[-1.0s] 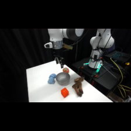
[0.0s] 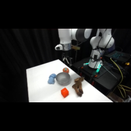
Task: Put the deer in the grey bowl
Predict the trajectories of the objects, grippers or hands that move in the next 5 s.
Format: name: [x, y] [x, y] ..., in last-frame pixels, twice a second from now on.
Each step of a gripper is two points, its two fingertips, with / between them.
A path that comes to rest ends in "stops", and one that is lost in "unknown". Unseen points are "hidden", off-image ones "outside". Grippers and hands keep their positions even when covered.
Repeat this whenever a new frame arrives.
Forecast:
brown plush deer: [78, 86] [78, 86] [78, 86] [78, 86] [78, 86] [77, 86] [76, 83] [73, 76] [65, 70] [60, 69] [60, 69]
gripper: [65, 63]/[70, 67] [71, 66]/[76, 70] [74, 72]/[80, 76] [76, 76]/[81, 80] [77, 79]/[81, 83] [77, 81]/[78, 82] [75, 78]/[76, 79] [73, 71]/[74, 72] [66, 65]/[67, 66] [62, 64]/[62, 65] [62, 65]/[63, 66]

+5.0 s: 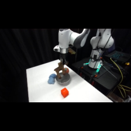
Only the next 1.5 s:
brown plush deer: [60, 69] [62, 71] [64, 73] [65, 74]
gripper: [62, 65]/[63, 66] [63, 63]/[65, 66] [64, 60]/[68, 65] [66, 51]/[70, 55]

